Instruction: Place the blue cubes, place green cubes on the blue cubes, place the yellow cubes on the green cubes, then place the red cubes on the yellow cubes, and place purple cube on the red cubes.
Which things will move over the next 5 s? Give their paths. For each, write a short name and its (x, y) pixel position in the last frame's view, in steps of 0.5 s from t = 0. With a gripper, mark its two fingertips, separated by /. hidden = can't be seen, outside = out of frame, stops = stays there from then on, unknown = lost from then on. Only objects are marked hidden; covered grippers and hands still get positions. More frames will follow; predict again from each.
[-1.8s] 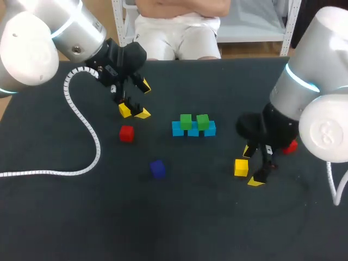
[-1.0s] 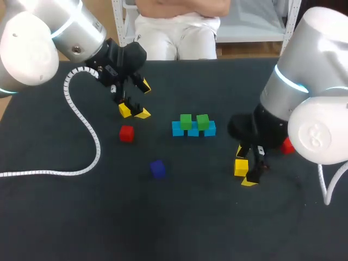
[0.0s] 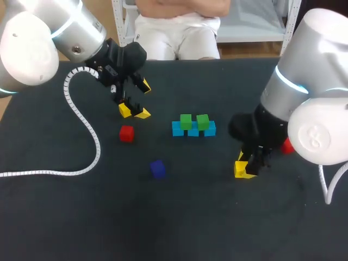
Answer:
yellow cube: (241, 169) (240, 170) (241, 162) (229, 141) (212, 127) (203, 115) (196, 110) (196, 109) (199, 109) (200, 112) (198, 116)
robot's right gripper: (245, 176)/(242, 163) (245, 175)/(243, 165) (246, 167)/(243, 157) (234, 146)/(231, 136) (217, 131)/(214, 122) (205, 117)/(201, 108) (199, 113)/(196, 104) (198, 112)/(195, 103) (203, 110)/(201, 102) (203, 116)/(201, 107) (200, 119)/(199, 110)

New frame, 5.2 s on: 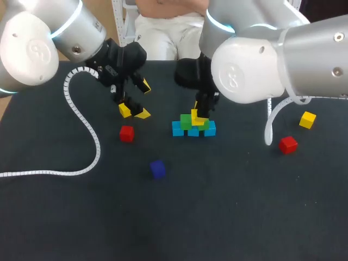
robot's right gripper: (199, 120)/(199, 111) (201, 121)/(200, 112) (200, 121)/(199, 112) (198, 120)/(197, 111) (197, 117)/(197, 109) (196, 117)/(196, 109) (197, 117)/(196, 108) (197, 118)/(196, 109) (197, 121)/(196, 106) (198, 120)/(197, 96) (216, 114)/(214, 88)

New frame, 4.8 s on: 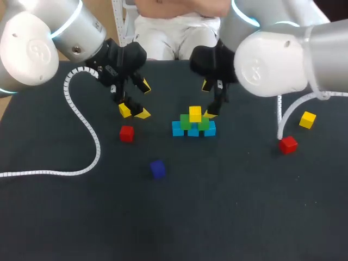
robot's right gripper: (207, 116)/(206, 92) (230, 112)/(229, 86) (263, 110)/(263, 84) (287, 116)/(294, 90) (309, 123)/(319, 98) (319, 135)/(328, 111) (313, 133)/(322, 112) (315, 136)/(323, 116) (314, 137)/(323, 117) (317, 138)/(325, 117) (314, 135)/(322, 115)

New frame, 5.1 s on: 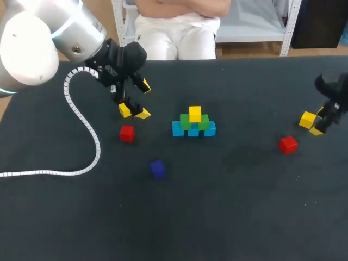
yellow cube: (307, 120) (307, 120) (307, 120) (307, 120) (307, 120) (307, 120) (307, 120) (302, 119) (285, 105) (257, 98) (248, 95)
robot's right gripper: (314, 133)/(321, 116) (316, 130)/(318, 125) (315, 130)/(321, 116) (310, 131)/(319, 111) (309, 132)/(316, 113) (307, 131)/(314, 111) (308, 126)/(311, 118) (304, 124)/(305, 117) (288, 111)/(288, 104) (261, 103)/(260, 96) (245, 97)/(244, 88)

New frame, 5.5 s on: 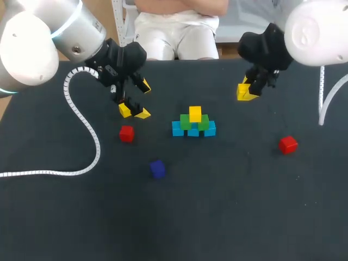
yellow cube: (244, 92) (244, 92) (244, 107) (232, 116) (225, 117) (219, 116) (213, 116) (212, 115) (211, 114) stops
robot's right gripper: (247, 97)/(245, 89) (247, 98)/(245, 89) (247, 111)/(246, 103) (235, 122)/(234, 114) (224, 120)/(223, 112) (217, 122)/(216, 114) (215, 121)/(215, 113) (214, 120)/(214, 112) (213, 120)/(212, 112) stops

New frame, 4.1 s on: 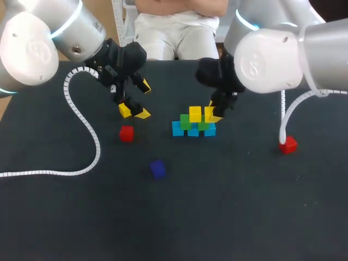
robot's right gripper: (213, 120)/(212, 112) (212, 118)/(211, 111) (211, 118)/(210, 111) (209, 118)/(208, 110) (209, 117)/(208, 110) (208, 117)/(207, 110) (208, 120)/(206, 109) (210, 122)/(207, 100) (223, 113)/(221, 91) (237, 112)/(234, 91) (248, 110)/(244, 91)

